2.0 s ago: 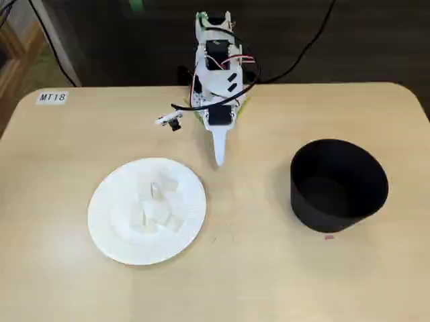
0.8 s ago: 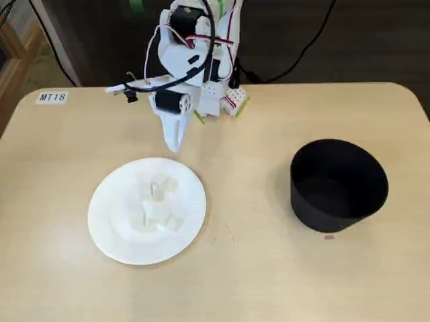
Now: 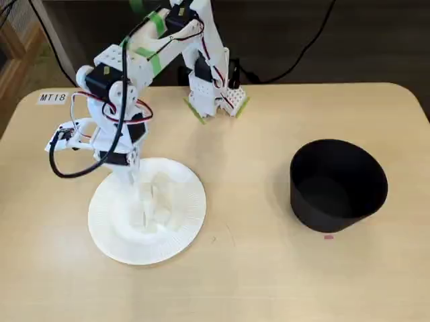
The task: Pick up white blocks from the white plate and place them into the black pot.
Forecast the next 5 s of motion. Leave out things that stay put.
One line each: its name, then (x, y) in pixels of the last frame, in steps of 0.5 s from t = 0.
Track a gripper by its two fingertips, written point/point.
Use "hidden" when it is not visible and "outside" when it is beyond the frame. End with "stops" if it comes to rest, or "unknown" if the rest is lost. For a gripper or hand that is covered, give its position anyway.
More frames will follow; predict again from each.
white block 1: (138, 218) (138, 218) (138, 218) (136, 220) (125, 228) (176, 213) (302, 150) (329, 157) (356, 164) (317, 198) (310, 203)
white robot gripper: (130, 187)/(133, 181) (138, 216)/(142, 200) (136, 227)/(140, 208) (133, 236)/(137, 214) (122, 236)/(128, 222) (177, 225)/(177, 209) (306, 160)/(298, 148) (340, 164)/(323, 154) (374, 168)/(349, 160) (323, 170)/(316, 165) (210, 159)/(210, 155)

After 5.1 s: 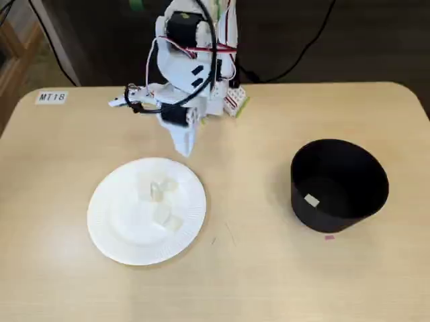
white block 2: (161, 214) (161, 214) (161, 214) (161, 214) (157, 217) (163, 223) (279, 181) (341, 162) (344, 193) (342, 202) (338, 191)
white robot gripper: (186, 157)/(187, 153) (159, 195)/(164, 180) (150, 216)/(157, 195) (154, 224)/(161, 203) (153, 230)/(160, 211) (160, 231)/(166, 216) (282, 191)/(276, 177) (349, 170)/(335, 159) (366, 184)/(337, 166) (303, 172)/(277, 157) (180, 147)/(177, 141)

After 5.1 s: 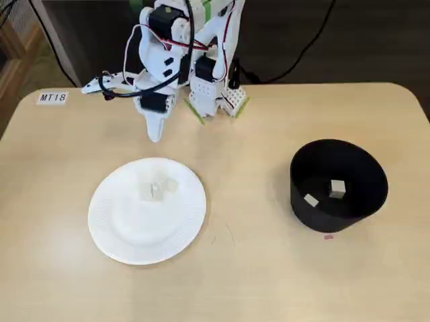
white block 3: (146, 191) (146, 191) (146, 191) (146, 191) (138, 202) (198, 209) (334, 174) (339, 167) (335, 189) (335, 203) (335, 203)
white robot gripper: (155, 142)/(157, 138) (135, 154)/(137, 151) (134, 197)/(140, 176) (143, 202)/(147, 183) (135, 210)/(140, 194) (197, 218)/(197, 202) (342, 180)/(326, 170) (351, 170)/(331, 163) (321, 171)/(311, 166) (221, 166)/(221, 162) (162, 164)/(166, 157)

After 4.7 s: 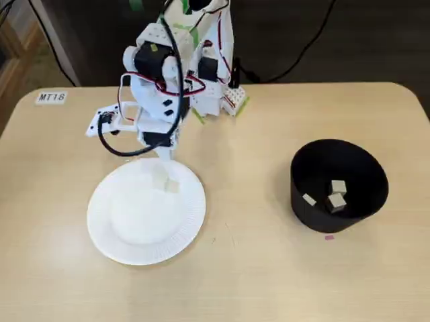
white block 1: (307, 203) (307, 203) (307, 203) (307, 203) (307, 203) (307, 203) (307, 203) (307, 203) (307, 203) (309, 189) (309, 189)
white block 4: (161, 181) (161, 181) (160, 182) (158, 183) (157, 184) (141, 193) (300, 166) (323, 163) (337, 161) (345, 211) (345, 211)
white robot gripper: (166, 163)/(167, 159) (160, 165)/(165, 155) (156, 172)/(164, 159) (154, 182)/(163, 168) (152, 193)/(161, 177) (135, 200)/(146, 185) (296, 178)/(300, 160) (319, 174)/(323, 157) (333, 172)/(337, 155) (339, 157)/(337, 153) (218, 97)/(218, 93)

